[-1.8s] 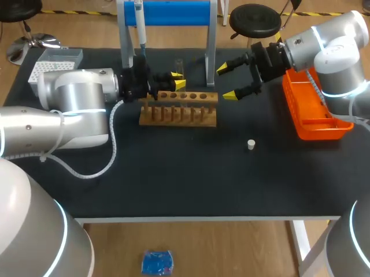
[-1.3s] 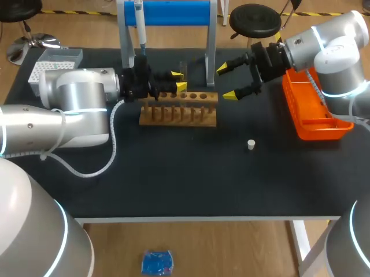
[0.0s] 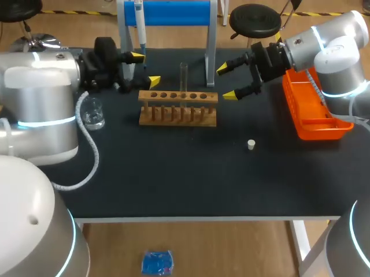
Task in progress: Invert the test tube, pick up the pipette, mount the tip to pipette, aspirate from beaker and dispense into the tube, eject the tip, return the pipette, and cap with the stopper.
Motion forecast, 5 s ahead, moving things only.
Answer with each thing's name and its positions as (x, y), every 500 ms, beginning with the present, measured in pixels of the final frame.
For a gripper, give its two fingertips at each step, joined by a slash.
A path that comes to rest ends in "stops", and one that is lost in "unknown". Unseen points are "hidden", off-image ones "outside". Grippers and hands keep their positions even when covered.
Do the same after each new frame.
robot's left gripper: (145, 59)/(159, 77) (141, 61)/(155, 79) (102, 60)/(122, 76) (35, 66)/(57, 78) (21, 58)/(45, 68) (30, 58)/(56, 64) (29, 58)/(55, 62) (34, 61)/(57, 63) (41, 62)/(62, 64) (45, 61)/(58, 62) (47, 61)/(59, 62)

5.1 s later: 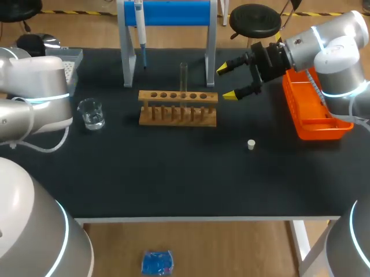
robot's left gripper: (46, 61)/(59, 62) (49, 61)/(62, 62) (49, 62)/(61, 63) (51, 63)/(61, 64) (51, 64)/(61, 64) (54, 65)/(59, 65) (55, 65)/(57, 65) (55, 65)/(57, 65) (54, 63)/(55, 63) (52, 58)/(54, 58) (50, 50)/(52, 51)

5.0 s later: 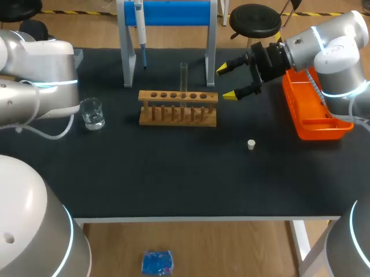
translucent blue pipette tip: hidden hidden (73, 39) (82, 49) (84, 52) (106, 46) (133, 51) (153, 65) (165, 74) (168, 76) (170, 77)
robot's left gripper: (50, 50)/(52, 51) (55, 37)/(57, 38) (71, 30)/(73, 32) (92, 45)/(93, 47) (83, 44)/(84, 45) (108, 37)/(109, 39) (143, 36)/(143, 38) (159, 55)/(159, 57) (170, 68)/(170, 70) (174, 68)/(174, 70) (174, 68)/(174, 70)
robot's right gripper: (222, 97)/(216, 75) (222, 97)/(216, 75) (222, 97)/(216, 75) (222, 97)/(216, 75) (222, 97)/(216, 75) (222, 97)/(216, 75) (222, 97)/(216, 75) (222, 97)/(216, 75) (222, 97)/(216, 75) (222, 97)/(216, 75) (235, 98)/(228, 76)

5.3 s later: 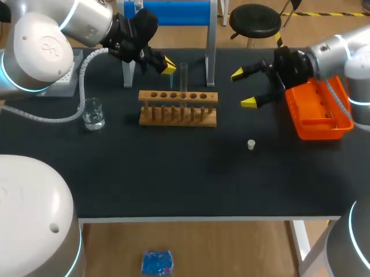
translucent blue pipette tip: (172, 78) (172, 78) (172, 78) (172, 78) (172, 78) (172, 78) (172, 78) (172, 78) (172, 78) (172, 78) (180, 76)
robot's left gripper: (174, 68)/(174, 70) (174, 68)/(174, 70) (174, 68)/(174, 70) (174, 68)/(174, 70) (174, 68)/(175, 70) (174, 68)/(175, 70) (174, 68)/(174, 70) (174, 68)/(174, 70) (174, 68)/(175, 70) (174, 68)/(175, 70) (172, 61)/(177, 77)
robot's right gripper: (239, 104)/(230, 81) (226, 107)/(219, 84) (200, 109)/(196, 85) (185, 103)/(182, 80) (175, 95)/(173, 72) (169, 91)/(167, 69) (164, 86)/(162, 68) (162, 82)/(161, 73) (161, 80)/(161, 75) (161, 79)/(161, 77) (165, 78)/(164, 76)

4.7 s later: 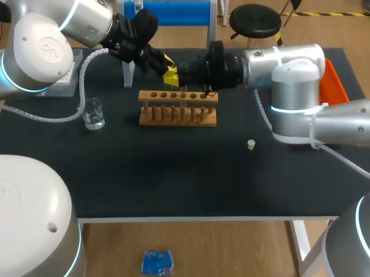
translucent blue pipette tip: (172, 77) (186, 75) (202, 74) (230, 78) (244, 83) (249, 86) stops
robot's left gripper: (173, 66)/(175, 72) (171, 59)/(178, 80) (171, 59)/(178, 80) (171, 59)/(178, 80) (171, 59)/(178, 80) (171, 59)/(178, 80) (171, 59)/(178, 80) (162, 54)/(170, 74) (123, 31)/(134, 48) (106, 23)/(124, 36) (114, 21)/(136, 30)
robot's right gripper: (161, 79)/(161, 77) (170, 77)/(170, 75) (193, 75)/(193, 73) (224, 78)/(223, 77) (235, 84)/(235, 82) (238, 87)/(238, 85) stops

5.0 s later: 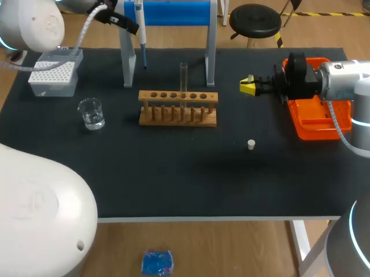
robot's left gripper: (114, 21)/(136, 30) (119, 21)/(144, 28) (122, 19)/(149, 25) (129, 20)/(156, 24) (127, 16)/(155, 20) (126, 13)/(153, 16) (126, 10)/(153, 12) (127, 11)/(154, 13) (127, 11)/(154, 13) (128, 11)/(154, 13) (137, 12)/(144, 13)

